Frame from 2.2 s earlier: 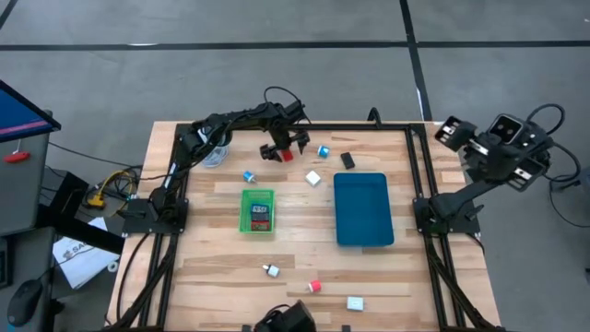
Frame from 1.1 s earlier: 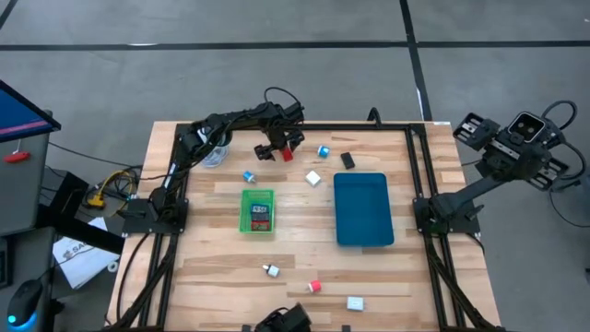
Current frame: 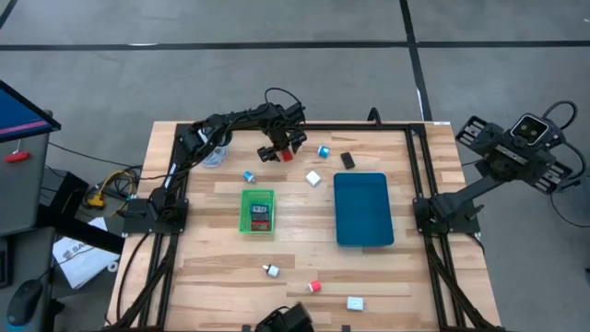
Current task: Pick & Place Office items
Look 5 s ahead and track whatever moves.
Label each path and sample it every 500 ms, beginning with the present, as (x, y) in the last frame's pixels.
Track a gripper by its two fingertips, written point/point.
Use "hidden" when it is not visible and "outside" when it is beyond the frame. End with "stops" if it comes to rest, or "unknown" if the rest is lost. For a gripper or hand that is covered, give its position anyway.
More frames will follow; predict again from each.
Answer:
red rectangular eraser: (286, 154) (287, 154) (288, 153) (287, 155) (289, 150) (270, 168) (251, 185) (253, 194) (256, 203) (258, 209) (258, 210)
robot's left gripper: (280, 161)/(294, 154) (280, 160)/(294, 153) (286, 157)/(294, 153) (283, 159)/(291, 156) (286, 155)/(294, 152) (267, 160)/(276, 160) (244, 184)/(252, 189) (244, 207)/(251, 213) (251, 208)/(257, 215) (255, 199)/(264, 209) (292, 192)/(296, 202)
robot's right gripper: (535, 157)/(504, 140) (537, 160)/(506, 142) (537, 160)/(506, 142) (536, 160)/(505, 143) (534, 159)/(503, 141) (523, 162)/(494, 143) (515, 160)/(487, 141) (498, 153)/(471, 135) (482, 152)/(458, 134) (483, 152)/(459, 133) (476, 153)/(453, 136)

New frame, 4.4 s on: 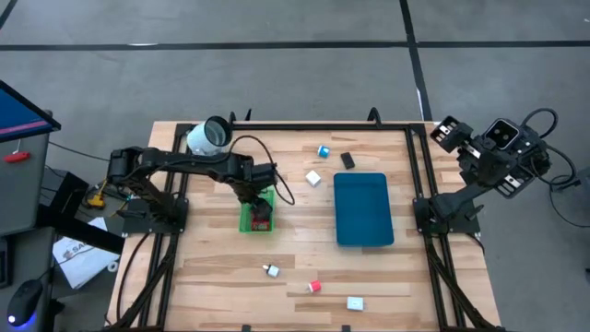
robot's left gripper: (252, 201)/(261, 211) (284, 193)/(289, 203) (296, 170)/(301, 179) (268, 151)/(274, 161) (252, 144)/(259, 155) stops
robot's right gripper: (483, 152)/(459, 134) (484, 152)/(459, 134) (391, 154)/(386, 145) (356, 159)/(362, 157) (349, 152)/(361, 149) (347, 155)/(358, 150) (342, 159)/(355, 155) (345, 160)/(358, 156) (343, 163)/(357, 160) (340, 170)/(353, 167) (339, 167)/(352, 163)

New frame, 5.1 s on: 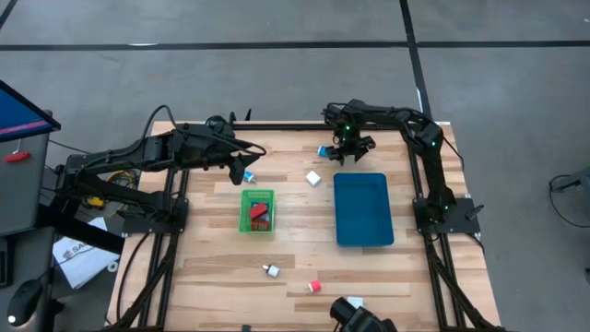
black rectangular eraser: (348, 150) (348, 147) (348, 147) (347, 147) (347, 147) (347, 147) (346, 147) (345, 150) (343, 150) (338, 151) (322, 159)
robot's left gripper: (252, 145)/(259, 155) (252, 145)/(259, 155) (252, 145)/(260, 155) (252, 145)/(260, 155) (252, 145)/(260, 155) (253, 144)/(260, 154) (253, 144)/(260, 153) (253, 144)/(261, 153) (254, 143)/(261, 152) (254, 145)/(261, 155) (259, 152)/(262, 168)
robot's right gripper: (341, 166)/(354, 162) (340, 159)/(352, 154) (338, 147)/(346, 137) (342, 144)/(351, 135) (339, 143)/(347, 134) (342, 149)/(350, 140) (341, 148)/(349, 139) (343, 155)/(351, 145) (346, 153)/(350, 148) (340, 160)/(344, 157) (323, 164)/(325, 162)

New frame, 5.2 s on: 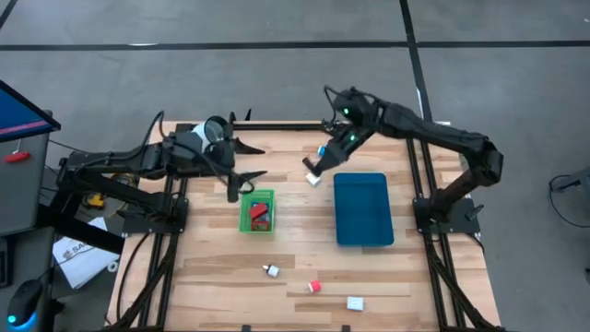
black rectangular eraser: (312, 167) (295, 202) (284, 208) (273, 205) (261, 202) (251, 203) (248, 215) (253, 218) stops
robot's left gripper: (265, 153)/(267, 171) (284, 182)/(281, 203) (285, 195)/(280, 215) (281, 208)/(280, 213) (261, 200)/(260, 205) (243, 199)/(243, 203) (252, 218)/(252, 222) (254, 214)/(254, 218) (257, 210)/(257, 217) (263, 199)/(265, 208) (259, 181)/(259, 192)
robot's right gripper: (313, 174)/(314, 173) (298, 207)/(297, 206) (287, 213)/(286, 213) (288, 214)/(286, 214) (283, 207)/(280, 207) (292, 221)/(292, 219) (306, 224)/(310, 217) (309, 222)/(313, 215) (311, 224)/(315, 216) (324, 213)/(331, 205) (319, 173)/(325, 165)

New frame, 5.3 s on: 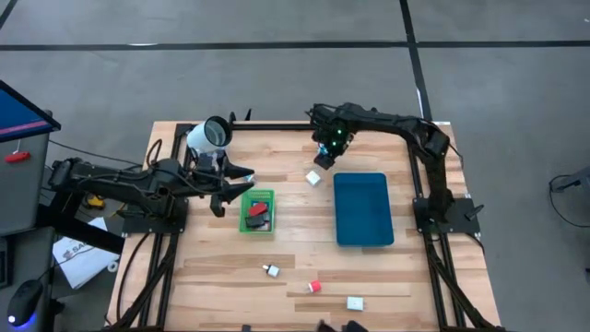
blue and white sharpener: (324, 151) hidden hidden hidden hidden hidden hidden hidden hidden (367, 199) (364, 198)
robot's right gripper: (324, 168)/(331, 160) (319, 155)/(325, 144) (323, 152)/(328, 141) (321, 159)/(326, 148) (322, 158)/(327, 150) (321, 153)/(324, 147) (350, 177)/(354, 172) (359, 195)/(366, 194) (362, 202)/(370, 201) (359, 199)/(371, 199) (339, 192)/(351, 192)

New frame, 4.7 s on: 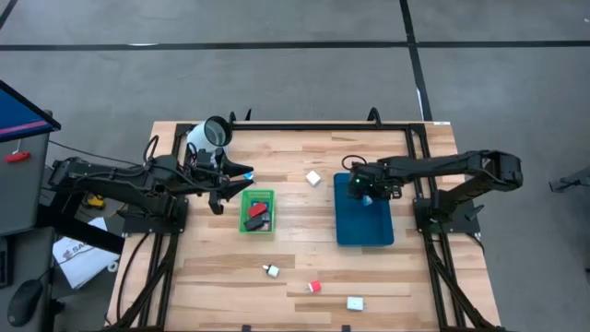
blue and white sharpener: (249, 176) (249, 176) (249, 176) (249, 176) (249, 176) (249, 176) (249, 176) (249, 176) hidden (301, 170) (336, 190)
robot's left gripper: (254, 168)/(254, 180) (254, 168)/(254, 180) (251, 165)/(251, 176) (240, 166)/(245, 177) (244, 160)/(242, 174) (249, 166)/(243, 177) (252, 170)/(245, 181) (252, 173)/(247, 182) (256, 164)/(254, 170) (306, 169)/(306, 174) (343, 196)/(344, 202)
robot's right gripper: (357, 198)/(371, 198) (331, 190)/(341, 188) (303, 172)/(310, 168) (301, 166)/(308, 160) (319, 155)/(327, 149) (331, 153)/(339, 147) (331, 155)/(340, 149) (333, 155)/(341, 149) (342, 156)/(350, 150) (368, 160)/(377, 152) (377, 161)/(386, 155)

